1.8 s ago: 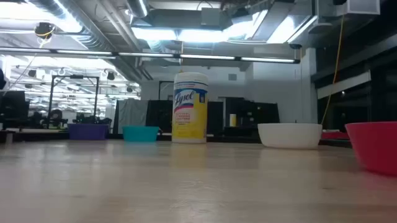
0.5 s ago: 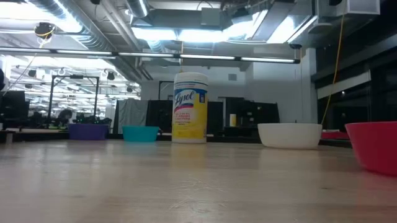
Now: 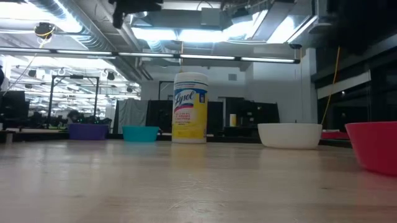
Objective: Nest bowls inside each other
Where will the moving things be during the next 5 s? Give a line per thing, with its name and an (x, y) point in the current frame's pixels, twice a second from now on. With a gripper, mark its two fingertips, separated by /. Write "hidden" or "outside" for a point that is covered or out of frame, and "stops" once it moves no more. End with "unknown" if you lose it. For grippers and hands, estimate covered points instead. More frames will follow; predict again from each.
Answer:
red bowl: (390, 148) (390, 148) (390, 148) (390, 148) (390, 148) (381, 139) (369, 127) (298, 61) (283, 93) (290, 103) (293, 122)
robot's left gripper: (163, 9)/(165, 3) (171, 17)/(173, 11) (169, 19)/(171, 13) (168, 20)/(170, 14) (170, 22)/(171, 16) stops
robot's right gripper: (331, 44)/(330, 53) (387, 75)/(382, 94) (392, 99)/(392, 120) (364, 82)/(366, 107) (389, 100)/(389, 115) (396, 114)/(394, 128) (392, 137)/(392, 147) (293, 88)/(293, 88) (293, 92)/(293, 92) (303, 99)/(303, 99) (308, 117)/(308, 117)

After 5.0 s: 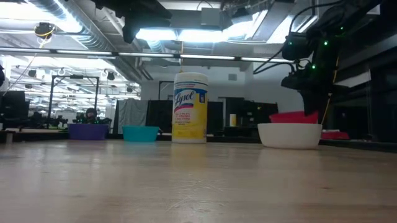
green bowl: hidden hidden hidden hidden hidden hidden hidden (14, 131) (111, 62) (180, 18) (195, 12)
robot's left gripper: (170, 24)/(171, 18) (170, 24)/(171, 18) (160, 24)/(160, 16) (22, 44)/(16, 32) outside outside outside (18, 122)/(18, 122) (133, 36)/(133, 36) (174, 17)/(174, 17) (185, 11)/(185, 11)
robot's right gripper: (308, 117)/(308, 117) (296, 114)/(302, 115) (262, 87)/(269, 94) (240, 29)/(244, 38) (238, 23)/(241, 34) (237, 18)/(239, 30) (236, 15)/(238, 27) (233, 11)/(236, 21) outside/(235, 2) (210, 10)/(218, 14) (211, 8)/(218, 12)

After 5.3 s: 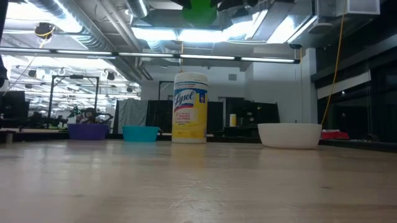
green bowl: (200, 9) (205, 11) (217, 36) (259, 65) (282, 106) (293, 111) (287, 113) (286, 123) (283, 123) (278, 123) (279, 125)
white bowl: (290, 136) (290, 136) (290, 136) (290, 136) (290, 136) (290, 136) (290, 136) (290, 136) (288, 136) (284, 136) (281, 136)
robot's left gripper: (191, 8)/(191, 8) (196, 6)/(197, 6) outside outside outside (132, 1)/outside (132, 1)/outside outside stops
robot's right gripper: (212, 8)/(219, 12) (219, 12)/(219, 12) (232, 42)/(232, 42) (270, 62)/(270, 62) (293, 109)/(293, 109) (306, 109)/(306, 109) (301, 112)/(301, 112) (289, 111)/(298, 112) (292, 111)/(297, 112) (292, 112)/(293, 112) (284, 109)/(293, 112)

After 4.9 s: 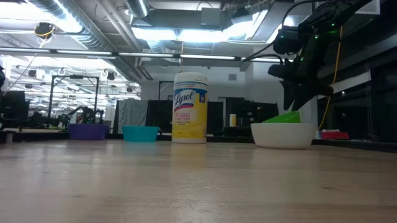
green bowl: (280, 125) (272, 127) hidden hidden hidden hidden hidden hidden hidden hidden hidden
purple bowl: (88, 131) (88, 131) (88, 131) (88, 131) (88, 131) (88, 131) (88, 131) (106, 98) (144, 53) (176, 36) (190, 28)
white bowl: (283, 136) (275, 135) stops
robot's left gripper: outside outside outside (125, 51)/(127, 49) (94, 90)/(96, 92) (86, 108)/(87, 110) (84, 128)/(86, 129) (99, 104)/(99, 105) (119, 46)/(119, 46) (163, 36)/(163, 36) (177, 23)/(177, 23)
robot's right gripper: (286, 109)/(293, 112) (287, 117)/(288, 117) (265, 105)/(273, 110) (214, 13)/(216, 26) outside outside outside outside outside (216, 15)/(223, 24) (214, 18)/(221, 28)

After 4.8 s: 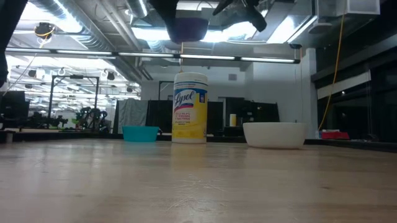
purple bowl: (189, 30) (190, 25) (197, 25) (200, 24) (205, 16) (239, 53) (257, 96) (261, 110) (271, 118) (269, 122) (264, 125)
robot's left gripper: (171, 30)/(170, 30) (179, 25)/(179, 25) (180, 27)/(180, 27) (181, 26)/(181, 26) outside/(202, 0) outside outside outside (116, 1)/(118, 1) outside outside
robot's right gripper: (215, 17)/(222, 28) (210, 18)/(216, 28) (208, 14)/(214, 25) (212, 20)/(216, 27) (221, 31)/(221, 32) (247, 54)/(247, 54) (271, 90)/(271, 91) (273, 103)/(273, 103) (281, 107)/(281, 107) (276, 119)/(276, 119) (274, 118)/(276, 119)

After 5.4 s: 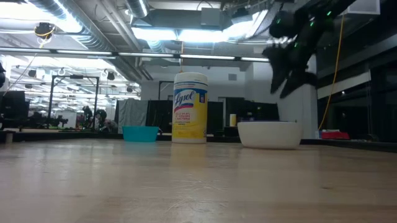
teal bowl: (140, 134) (140, 134) (140, 134) (140, 134) (140, 134) (140, 134) (146, 120) (159, 85) (172, 50) (185, 22) (197, 6)
robot's left gripper: outside (122, 48)/(123, 49) (129, 84)/(128, 85) (129, 106)/(131, 107) (129, 120)/(130, 121) (124, 127)/(126, 127) (127, 129)/(128, 129) (139, 115)/(139, 115) (160, 61)/(160, 61) (176, 9)/(176, 9) outside
robot's right gripper: (272, 95)/(281, 100) (262, 5)/(268, 16) outside outside outside outside outside outside outside outside outside

